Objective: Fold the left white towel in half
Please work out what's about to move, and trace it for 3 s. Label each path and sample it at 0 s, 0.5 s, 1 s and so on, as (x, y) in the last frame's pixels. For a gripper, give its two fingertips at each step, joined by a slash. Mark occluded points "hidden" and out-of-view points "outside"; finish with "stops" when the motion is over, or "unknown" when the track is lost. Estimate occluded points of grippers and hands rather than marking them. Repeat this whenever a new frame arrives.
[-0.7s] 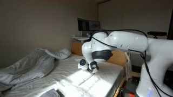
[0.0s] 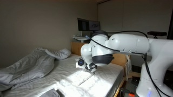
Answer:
gripper: (83, 65)/(86, 68) (79, 61)/(83, 65) (77, 61)/(81, 66) (78, 58)/(83, 62) (90, 54)/(96, 57) (94, 65)/(101, 67) (90, 79)/(98, 83)

